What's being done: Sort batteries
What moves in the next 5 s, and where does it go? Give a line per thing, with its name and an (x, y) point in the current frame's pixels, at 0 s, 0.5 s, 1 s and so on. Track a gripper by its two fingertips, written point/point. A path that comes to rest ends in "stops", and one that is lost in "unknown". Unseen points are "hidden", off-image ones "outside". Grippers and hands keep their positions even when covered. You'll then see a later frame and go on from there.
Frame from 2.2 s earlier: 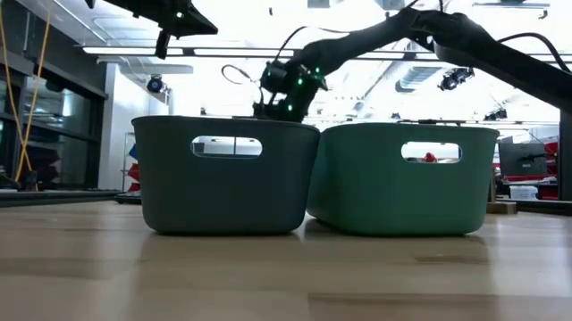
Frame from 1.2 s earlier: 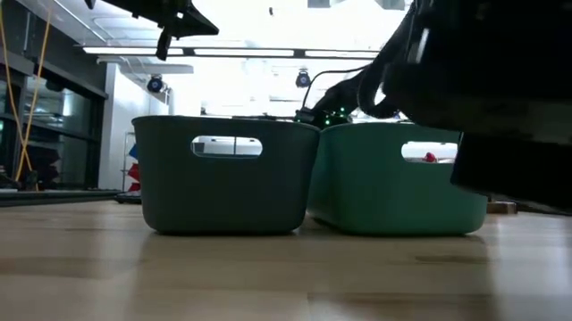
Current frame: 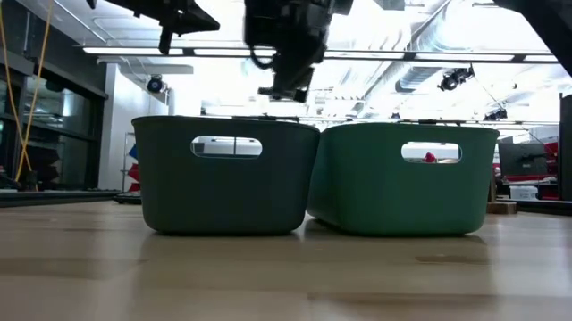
dark gray-green plastic bin: (225, 175) (225, 175) (225, 175) (225, 175) (225, 175) (225, 175) (218, 170) (206, 161) (218, 173) stops
robot's left gripper: (220, 28)/(220, 28) (220, 29)/(220, 29) (220, 64)/(222, 59) (193, 156)/(198, 151) (196, 190)/(202, 185) (203, 205)/(209, 202) (188, 209)/(193, 207) (173, 212)/(173, 212) (194, 168)/(194, 168) (214, 67)/(214, 67) (208, 69)/(208, 68)
robot's right gripper: (280, 95)/(280, 95) (269, 88)/(267, 109) (346, 76)/(340, 89) (413, 76)/(417, 90) (401, 89)/(413, 104) (388, 94)/(400, 108) (386, 95)/(397, 108) (387, 95)/(397, 108) (383, 92)/(393, 105) (367, 71)/(375, 87) (356, 56)/(363, 74)

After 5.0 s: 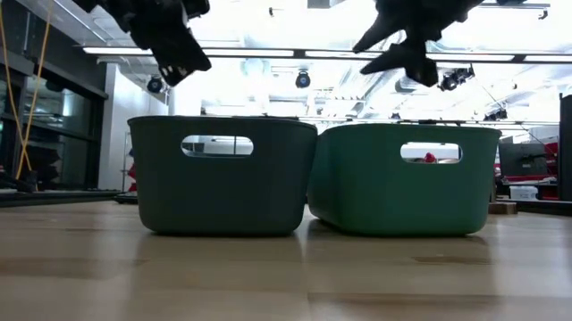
dark gray-green plastic bin: (222, 176) (222, 176) (320, 176) (357, 177) (363, 177) stops
green plastic bin: (401, 179) (401, 179) (490, 181) (530, 182) (539, 182) stops
robot's left gripper: (208, 69)/(208, 68) (174, 140)/(174, 140) (223, 159)/(223, 159) (232, 145)/(232, 145) (224, 185)/(225, 183) (210, 228)/(214, 227) (259, 78)/(259, 75) (341, 82)/(345, 64) (273, 75)/(278, 60) (235, 119)/(242, 102) (236, 118)/(243, 101)
robot's right gripper: (356, 56)/(363, 74) (336, 79)/(336, 80) (397, 67)/(397, 67) (398, 68)/(398, 68) (401, 72)/(401, 72) (402, 75)/(402, 75) (404, 77)/(404, 77) (401, 76)/(401, 76) (407, 120)/(421, 125) (420, 194)/(442, 195) (424, 215)/(443, 213)

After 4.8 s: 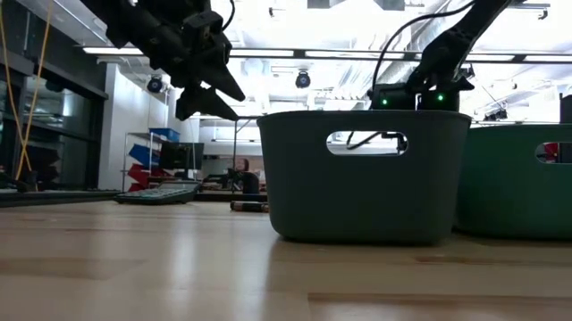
black and copper battery: (248, 206) (248, 206) (248, 206) (248, 206) (247, 206) (244, 206) (252, 154) (333, 93) hidden hidden hidden
black and copper battery: (276, 208) (276, 208) (276, 208) (276, 208) (274, 208) (259, 208) (253, 208) stops
robot's left gripper: (237, 118)/(243, 101) (240, 115)/(246, 99) (238, 101)/(245, 87) (233, 112)/(237, 101) (257, 171)/(249, 178) (248, 206)/(242, 209) (240, 179)/(240, 179) (317, 107)/(317, 105) (436, 100)/(444, 91) (311, 114)/(315, 103) (256, 191)/(259, 190)
robot's right gripper: (431, 215)/(451, 213) (427, 213)/(429, 212) (406, 133)/(406, 133) (491, 165)/(507, 173) (433, 109)/(449, 125) (419, 103)/(438, 121) (417, 103)/(435, 120) (403, 46)/(419, 61) (404, 32)/(420, 48) (409, 72)/(426, 85) (403, 89)/(421, 102)

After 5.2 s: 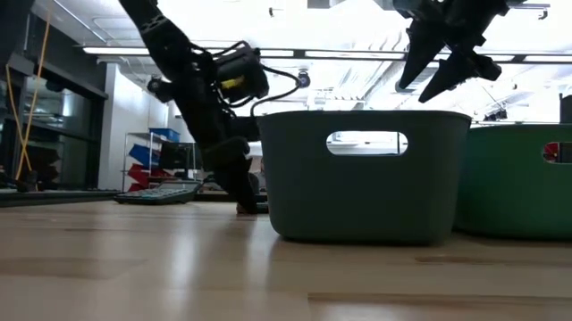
black and copper battery: (254, 208) hidden (386, 73) hidden hidden hidden hidden hidden hidden hidden hidden
robot's left gripper: (248, 218)/(249, 221) (297, 118)/(298, 117) (405, 78)/(407, 74) (369, 95)/(372, 87) (282, 179)/(282, 178) (279, 207)/(278, 210) (277, 196)/(277, 196) (371, 98)/(372, 96) (428, 101)/(438, 91) (279, 157)/(282, 154) (274, 210)/(275, 213)
robot's right gripper: (402, 89)/(420, 102) (396, 80)/(414, 94) (387, 49)/(402, 66) (390, 43)/(404, 60) (391, 46)/(406, 62) stops

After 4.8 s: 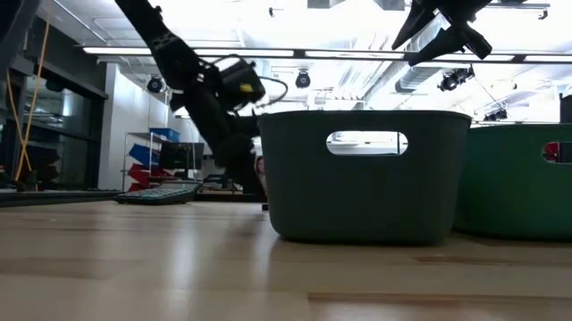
black battery: (274, 207) hidden hidden (436, 86) hidden hidden hidden hidden hidden hidden hidden
robot's left gripper: (265, 196)/(265, 197) (269, 221)/(269, 221) (331, 93)/(331, 92) (446, 86)/(449, 82) (348, 101)/(352, 88) (254, 72)/(257, 56) (236, 74)/(239, 57) (235, 77)/(239, 62) (231, 84)/(237, 72) stops
robot's right gripper: (393, 49)/(408, 64) (392, 49)/(408, 64) (392, 49)/(408, 64) (389, 48)/(404, 63) (386, 57)/(402, 72) (361, 173)/(378, 179) (341, 203)/(356, 207) (371, 191)/(373, 190) (424, 119)/(428, 122) (411, 140)/(424, 146) (323, 167)/(337, 171)

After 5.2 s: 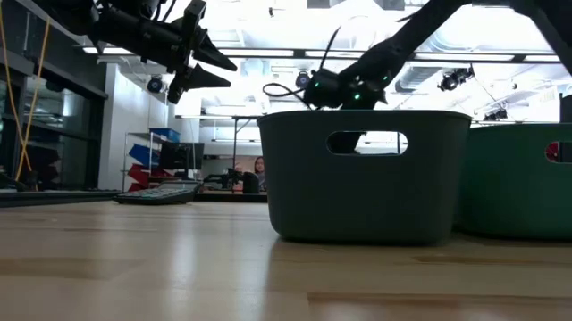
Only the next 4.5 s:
dark gray-green plastic bin: (363, 177) (363, 177) (363, 177) (363, 177) (363, 177) (363, 177) (332, 177) (247, 174) (200, 173) (200, 173)
green plastic bin: (544, 182) (544, 182) (544, 182) (544, 182) (544, 182) (544, 182) (507, 181) (412, 180) (362, 180) (362, 180)
robot's left gripper: (232, 84)/(237, 70) (232, 84)/(237, 70) (231, 85)/(237, 72) (231, 85)/(237, 70) (237, 73)/(241, 57) (224, 106)/(225, 105) (136, 194)/(136, 194) (142, 180)/(142, 180) (123, 166)/(123, 166) (99, 159)/(99, 159)
robot's right gripper: (314, 188)/(326, 190) (324, 213)/(333, 213) (347, 165)/(347, 165) (453, 134)/(453, 134) (486, 154)/(498, 159) (569, 140)/(570, 140) outside (437, 187)/(437, 187) (405, 152)/(405, 152) (397, 144)/(397, 144)

